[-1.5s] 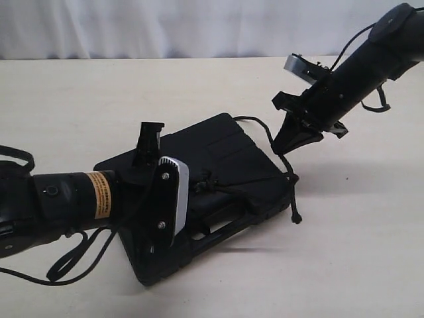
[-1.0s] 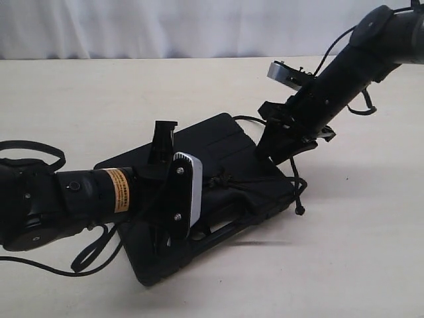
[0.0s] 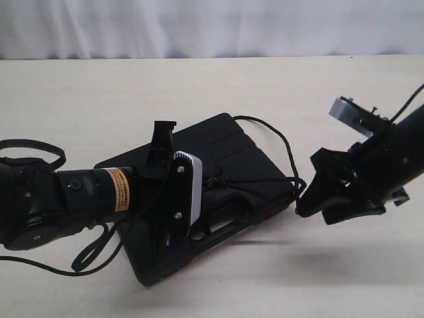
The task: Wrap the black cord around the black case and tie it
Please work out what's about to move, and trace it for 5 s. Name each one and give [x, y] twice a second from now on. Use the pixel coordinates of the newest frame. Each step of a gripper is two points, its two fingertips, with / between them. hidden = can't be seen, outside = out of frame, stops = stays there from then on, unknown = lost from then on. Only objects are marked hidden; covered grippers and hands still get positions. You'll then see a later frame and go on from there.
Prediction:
black cord: [248, 174] [246, 175] [245, 176] [222, 152] [204, 150] [197, 148] stops
robot's left gripper: [209, 183]/[209, 185] [209, 183]/[209, 185] [208, 183]/[208, 185] [197, 169]/[198, 171] [183, 159]/[183, 160] [169, 153]/[171, 154] [159, 144]/[188, 167] [165, 93]/[199, 121] [206, 90]/[237, 119] [218, 102]/[226, 109] [222, 105]/[223, 106]
robot's right gripper: [300, 209]/[327, 218] [281, 213]/[304, 224] [286, 209]/[288, 210] [266, 107]/[268, 108] [208, 95]/[210, 95] [201, 101]/[203, 101] [196, 105]/[198, 106] [197, 100]/[200, 100] [194, 100]/[196, 100] [195, 101]/[197, 101] [198, 74]/[221, 83]

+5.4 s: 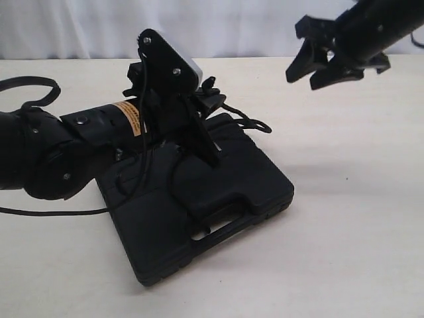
black plastic case: [191, 195] [191, 195] [190, 198] [187, 205] [183, 211] [178, 215] [178, 220] [178, 225] [205, 185] [218, 164] [217, 165]
black cord: [200, 147] [193, 141] [184, 140] [172, 144] [163, 147] [161, 149] [152, 161] [141, 176] [144, 151] [147, 150] [147, 159]
robot's left gripper: [219, 99]/[221, 101] [213, 84]/[215, 85] [202, 71]/[203, 72] outside outside outside outside outside outside outside outside
robot's right gripper: [285, 81]/[308, 89] [252, 125]/[253, 127] [218, 102]/[219, 103] [242, 94]/[244, 95] [259, 133]/[261, 132] [255, 220]/[263, 218] [231, 243]/[266, 255] [230, 232]/[244, 241] [274, 160]/[283, 166] [261, 151]/[270, 155] [261, 150]/[270, 153]

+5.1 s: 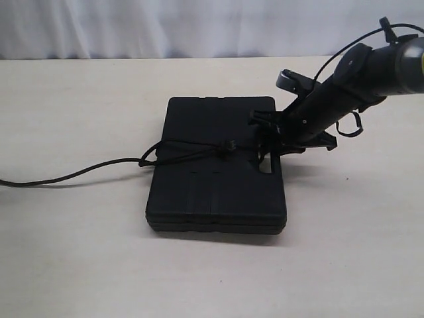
black plastic case: [217, 166] [219, 172] [221, 175] [222, 177] [223, 178] [227, 176] [211, 171] [217, 153] [203, 147] stops
black cord: [147, 160] [146, 166] [146, 170] [147, 171] [148, 170] [152, 157] [141, 159] [148, 143] [134, 140] stops
robot's left gripper: outside [147, 65]/[147, 65] [110, 153]/[111, 155] [116, 155]/[117, 179] [128, 171]/[128, 186] [120, 151]/[120, 152] [85, 149]/[86, 151] [67, 131]/[78, 155] [36, 57]/[57, 69] [29, 131]/[29, 131] outside
robot's right gripper: [261, 152]/[270, 155] [260, 155]/[270, 158] [260, 158]/[270, 160] [261, 159]/[270, 162] [261, 161]/[270, 163] [270, 162]/[279, 165] [261, 156]/[269, 160] [261, 138]/[269, 142] [234, 124]/[255, 130] [301, 112]/[303, 111] [355, 124]/[359, 123]

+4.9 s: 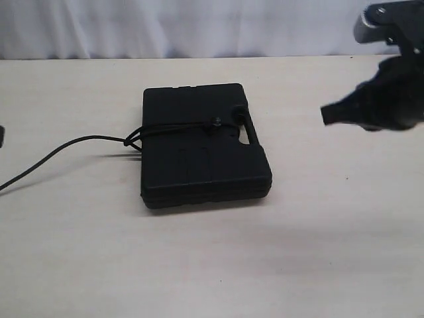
robot's right gripper: [345, 114]/[348, 113] outside outside outside outside outside outside outside outside stops

